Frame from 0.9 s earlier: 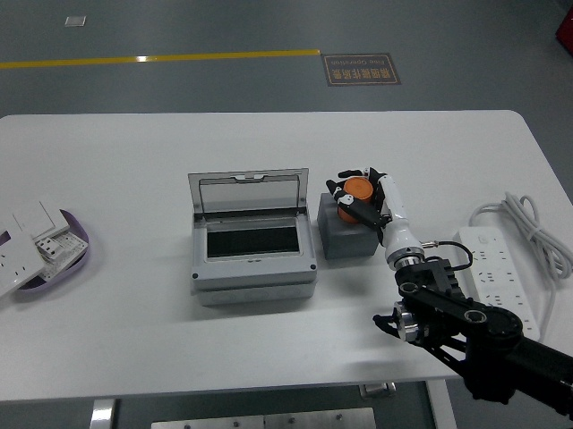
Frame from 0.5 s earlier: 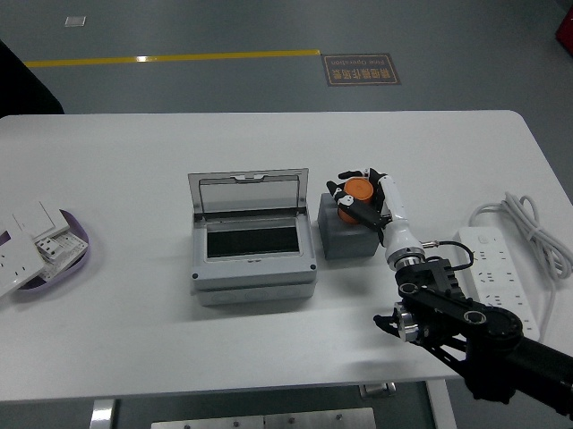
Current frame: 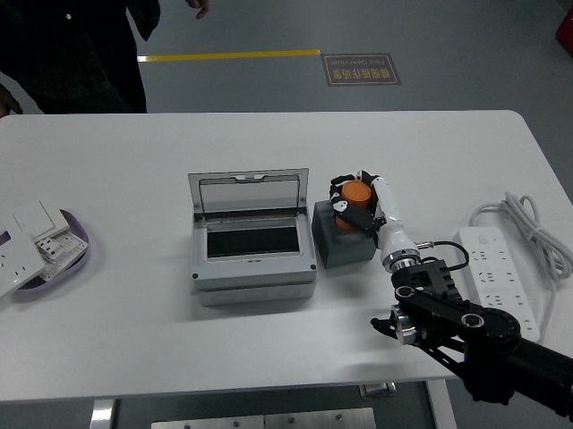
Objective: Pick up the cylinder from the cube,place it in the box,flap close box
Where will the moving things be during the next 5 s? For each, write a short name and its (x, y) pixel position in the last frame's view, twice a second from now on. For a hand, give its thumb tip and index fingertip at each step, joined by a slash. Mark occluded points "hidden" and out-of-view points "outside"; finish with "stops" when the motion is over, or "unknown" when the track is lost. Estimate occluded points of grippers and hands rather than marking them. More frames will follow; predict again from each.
orange cylinder: (353, 205) (355, 198) (282, 211) (248, 220) (261, 224) (257, 228) (264, 235) (263, 243) (265, 245) (267, 247) hidden
transparent hinged box lid: (250, 192) (250, 192) (250, 192) (250, 192) (250, 192) (250, 192) (250, 192) (251, 192) (251, 193) (252, 204) (257, 235)
white and black robot hand: (334, 196)/(332, 182) (336, 186)/(333, 168) (253, 210)/(248, 200) (220, 230)/(211, 221) (242, 240)/(230, 221) (232, 244)/(223, 216) (215, 239)/(216, 196) (205, 196)/(210, 147) (217, 200)/(223, 156) (221, 216)/(228, 175) (218, 239)/(224, 202)
human hand on the left: (21, 113)/(7, 120) (100, 105)/(95, 113) (176, 147)/(155, 182) (220, 172)/(191, 223) (220, 172)/(191, 223) (221, 172)/(191, 223) (220, 171)/(191, 223) (218, 171)/(192, 223) (221, 174)/(194, 223) (222, 178)/(193, 224) (219, 185)/(183, 226)
human hand on the right: (189, 4)/(198, 17) (273, 93)/(276, 99) (281, 140)/(298, 166) (283, 168)/(311, 208) (280, 169)/(310, 209) (280, 168)/(310, 210) (273, 182)/(303, 223) (251, 228)/(280, 258) (276, 181)/(308, 216) (294, 165)/(327, 200) (294, 183)/(329, 216)

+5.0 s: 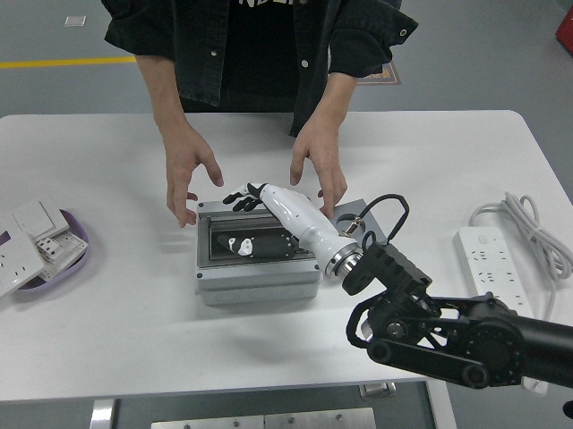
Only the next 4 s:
white and black robot hand: (218, 239)/(224, 202) (285, 165)/(291, 139) (423, 124)/(428, 110) (453, 122)/(461, 111) (474, 119)/(481, 109) (491, 112)/(494, 105) stops
human hand on the left: (219, 185)/(183, 226) (70, 46)/(47, 84) outside outside outside outside outside outside outside
human hand on the right: (294, 183)/(329, 216) (183, 104)/(191, 119) outside outside outside outside outside outside outside

